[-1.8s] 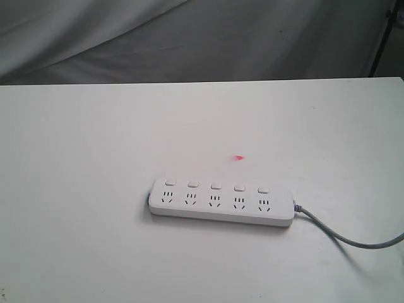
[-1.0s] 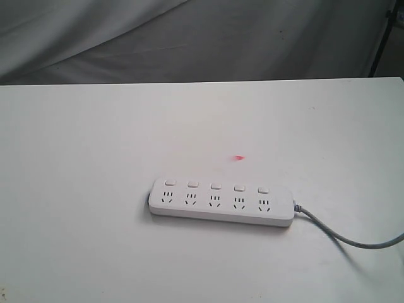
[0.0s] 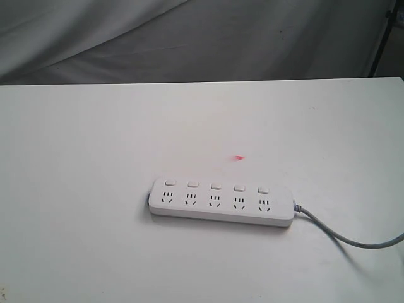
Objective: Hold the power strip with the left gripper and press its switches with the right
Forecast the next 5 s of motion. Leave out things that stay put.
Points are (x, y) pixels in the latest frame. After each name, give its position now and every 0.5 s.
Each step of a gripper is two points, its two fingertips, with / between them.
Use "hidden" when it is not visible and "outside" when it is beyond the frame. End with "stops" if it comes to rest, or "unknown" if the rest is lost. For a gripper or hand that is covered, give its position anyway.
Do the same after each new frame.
robot's left gripper: outside (33, 130)/(32, 182) (84, 146)/(76, 191) (106, 155)/(95, 203) (110, 150)/(101, 196) (136, 162)/(131, 207) (151, 158)/(151, 202) (164, 171)/(158, 212) (165, 179)/(160, 216) (164, 180)/(160, 212) (164, 180)/(160, 211)

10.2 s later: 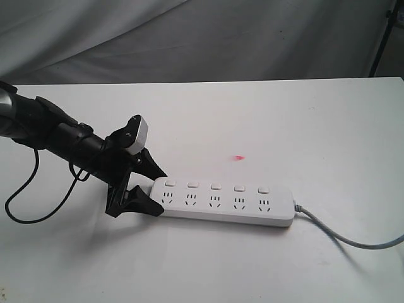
robot's right gripper: outside outside outside outside (241, 59)/(241, 59) (185, 141)/(195, 108) (173, 156)/(181, 123) (171, 167)/(177, 135) (164, 167)/(170, 135) (162, 179)/(167, 148) (165, 179)/(170, 147)

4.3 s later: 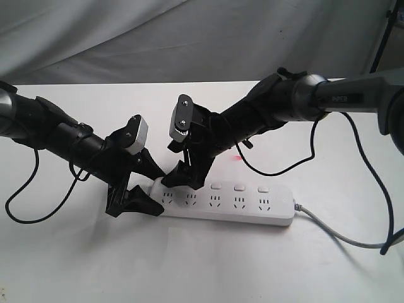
robot's right gripper: (165, 181)/(170, 150) (164, 180)/(169, 148) (168, 178)/(173, 146) (171, 181)/(175, 149) (165, 183)/(171, 151) (167, 170)/(172, 136) (174, 168)/(177, 134) (191, 170)/(194, 137) (189, 179)/(192, 148) (190, 183)/(193, 152) (190, 181)/(194, 150)

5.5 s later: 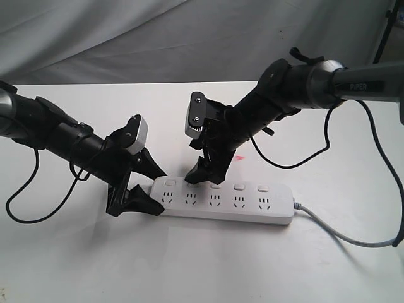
robot's right gripper: (191, 185)/(194, 153) (190, 177)/(192, 144) (212, 170)/(214, 139) (217, 177)/(217, 145) (214, 174)/(215, 142) (210, 179)/(209, 146) (213, 183)/(213, 150) (217, 187)/(215, 153) (215, 189)/(213, 156) (209, 181)/(207, 147) (206, 171)/(207, 136)

